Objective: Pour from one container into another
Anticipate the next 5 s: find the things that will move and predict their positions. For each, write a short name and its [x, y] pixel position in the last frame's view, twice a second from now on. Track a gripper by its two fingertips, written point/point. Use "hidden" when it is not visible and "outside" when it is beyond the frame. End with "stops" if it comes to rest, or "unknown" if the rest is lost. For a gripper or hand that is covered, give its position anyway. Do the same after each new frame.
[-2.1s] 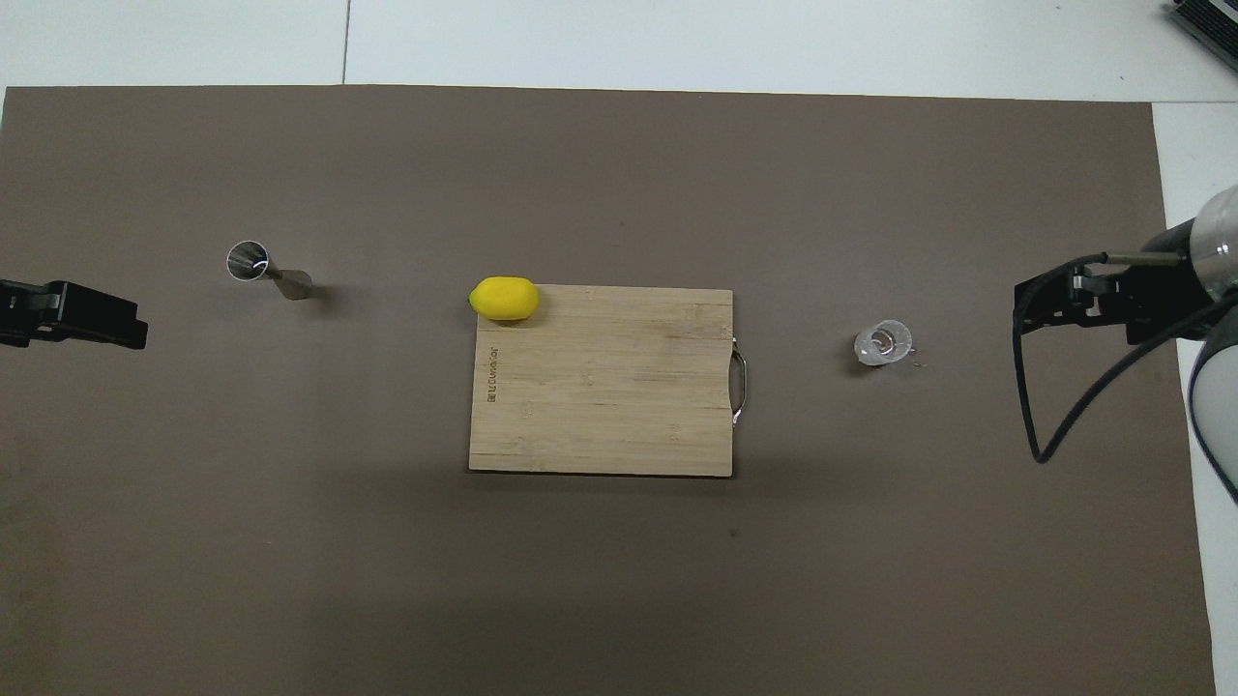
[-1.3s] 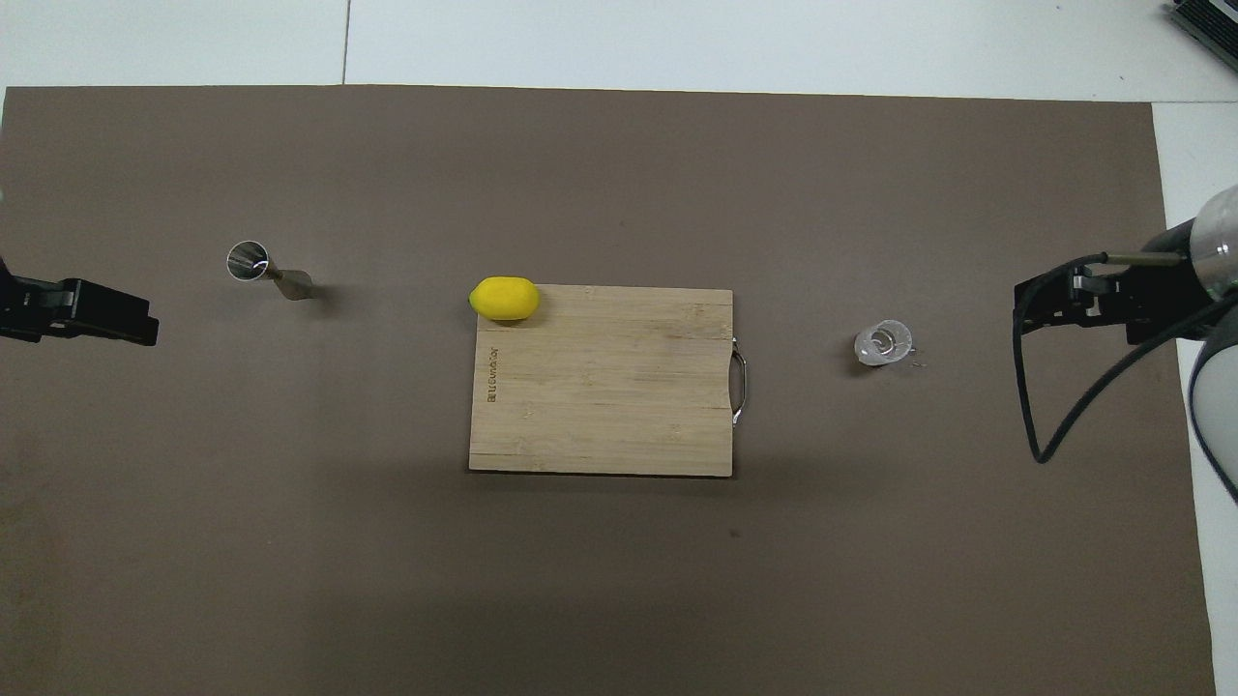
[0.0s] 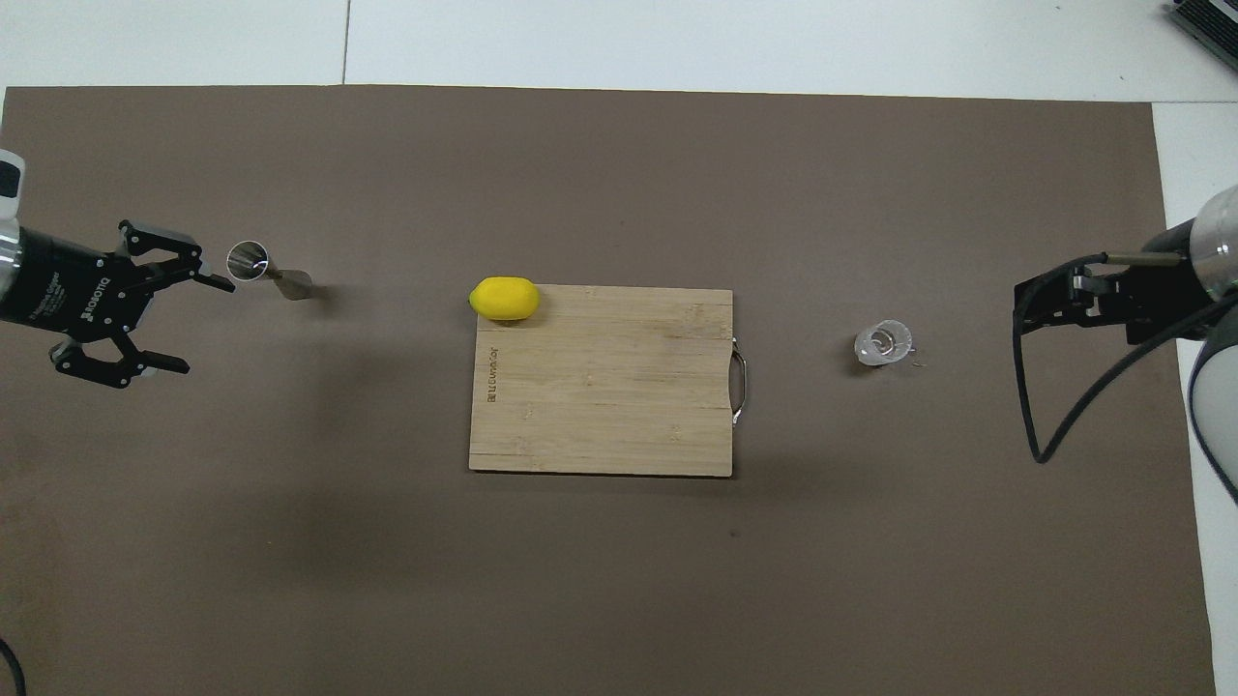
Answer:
steel jigger: [269, 271] [269, 271] [269, 271] [269, 271] [269, 271] [269, 270] [269, 268] [342, 257] [474, 255] [589, 279] [661, 317]
robot's left gripper: [225, 283]/[186, 360] [197, 239]/[220, 316] [191, 244]/[233, 298] [219, 239]/[264, 282] [227, 241]/[267, 278] [230, 241]/[266, 272] [239, 243]/[265, 267] [314, 220]/[336, 250] [454, 211]/[473, 244] [590, 254]/[612, 288] [651, 286]/[675, 320]
robot's right gripper: [1130, 330]/[1023, 321] [1130, 330]/[1023, 321] [1130, 330]/[1023, 321] [1130, 330]/[1023, 321] [1130, 330]/[1023, 321] [1130, 330]/[1023, 321] [1151, 331]/[1044, 318] [1142, 321]/[1038, 302] [1068, 359]/[991, 292] [985, 359]/[948, 280] [941, 339]/[923, 267]

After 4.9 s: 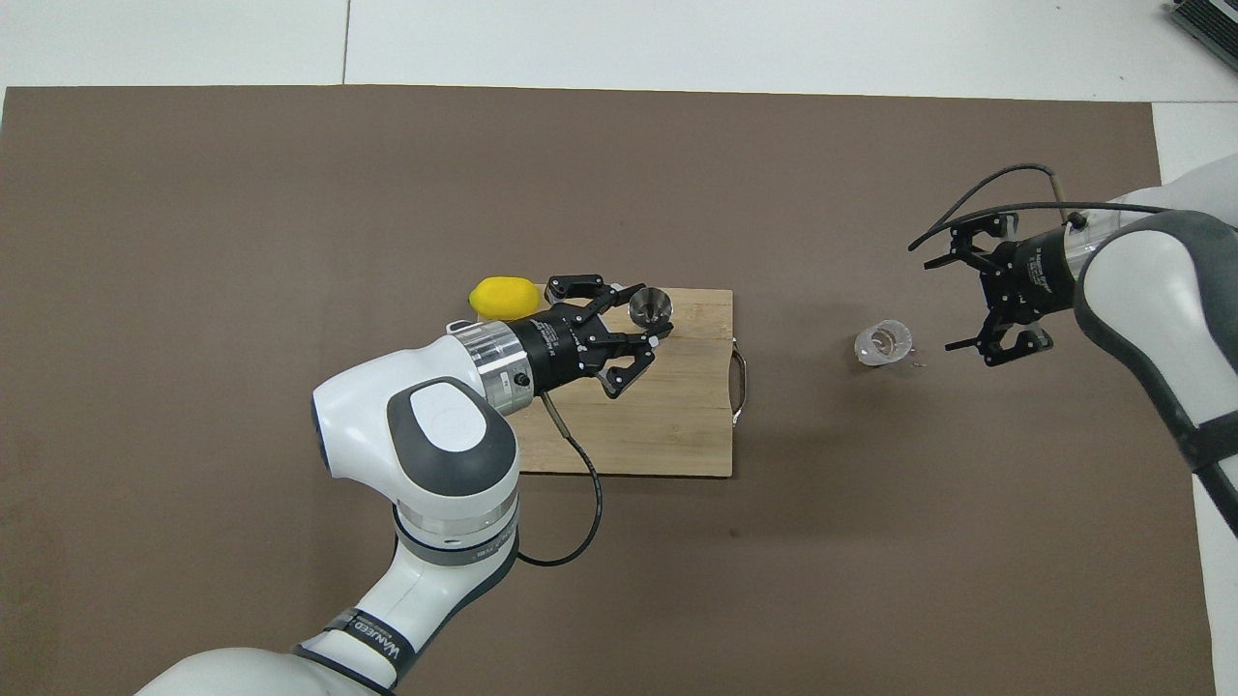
steel jigger: [652, 315] [689, 323] stops
small clear glass: [882, 344] [882, 344] [882, 344] [882, 344] [880, 337] [874, 321] [808, 313] [749, 313] [745, 319] [745, 312] hidden
robot's left gripper: [642, 286]/[666, 320] [683, 298]/[706, 331] [682, 295]/[705, 328] [674, 291]/[705, 333] [665, 285]/[708, 344] [654, 237]/[702, 303] [512, 146]/[563, 221] [344, 93]/[385, 178] [270, 156]/[260, 239] [215, 216]/[161, 275] [177, 286]/[91, 303]
robot's right gripper: [952, 341]/[932, 268] [929, 344]/[915, 277] [909, 362]/[894, 296] [894, 369]/[882, 304] [882, 358]/[874, 319] [874, 340]/[868, 302] [809, 333]/[801, 295] [760, 334]/[749, 295] [765, 338]/[748, 301] [762, 327]/[743, 290] [758, 319]/[735, 284]

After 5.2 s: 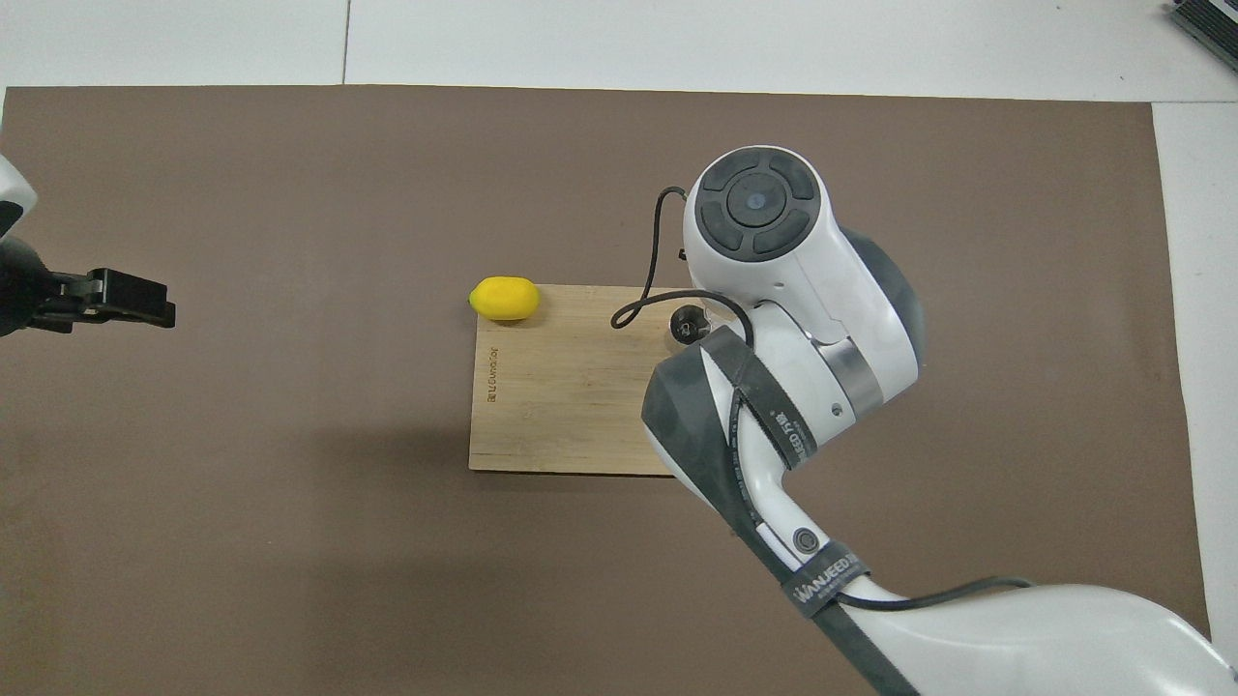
small clear glass: hidden hidden hidden hidden hidden hidden hidden hidden hidden [749, 303] [824, 301]
robot's left gripper: [163, 312]/[66, 319] [128, 329]/[17, 330] [120, 319]/[9, 322] [140, 313]/[33, 316] [134, 312]/[27, 316] [135, 319]/[28, 323] [149, 322]/[42, 323] stops
robot's right gripper: [754, 319]/[730, 283] [751, 316]/[725, 282] [748, 315]/[721, 282] [744, 317]/[715, 285] [745, 315]/[716, 284] [746, 314]/[717, 283] [744, 314]/[715, 283] [740, 318]/[711, 287] [742, 323]/[717, 290] [765, 319]/[745, 282] [831, 322]/[817, 284]

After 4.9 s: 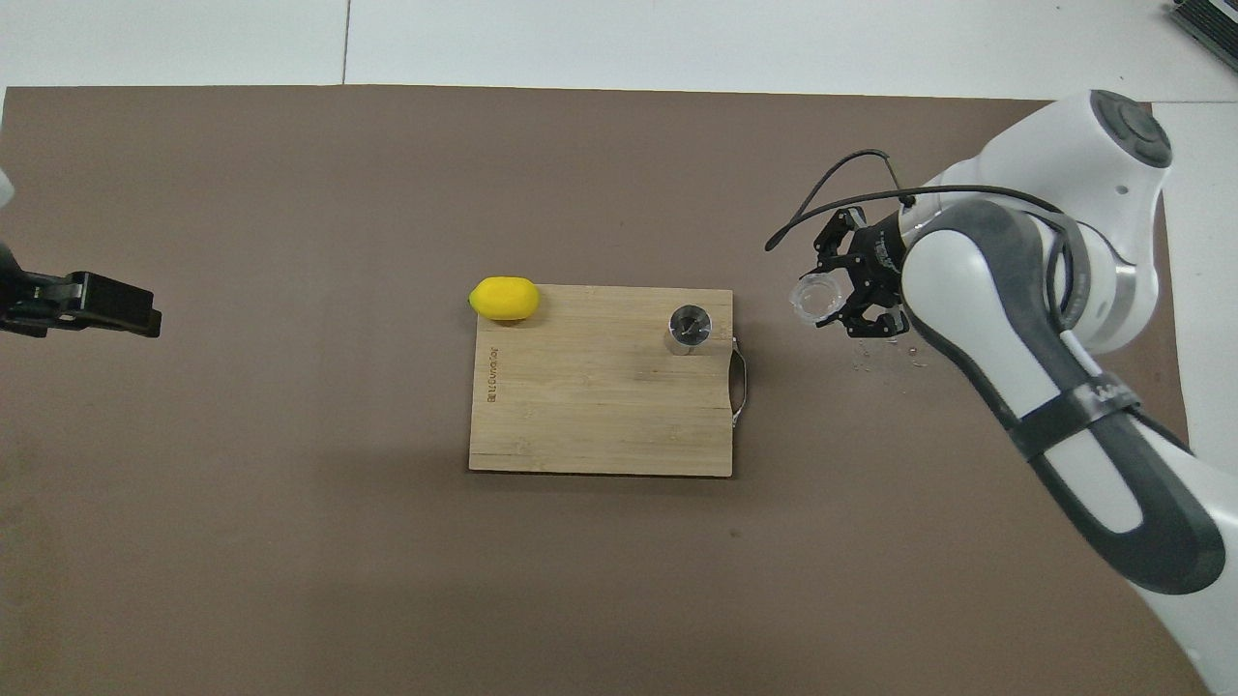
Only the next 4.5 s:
small clear glass: [818, 296] [864, 339] [878, 353] [880, 362] stops
robot's right gripper: [823, 319]/[810, 281] [868, 359]/[857, 324] [879, 367]/[869, 332] [899, 382]/[881, 322] [956, 378]/[934, 310] [971, 373]/[911, 323] [985, 355]/[896, 351] [1030, 316]/[931, 319] [1042, 318]/[941, 319] [1059, 321]/[957, 320]

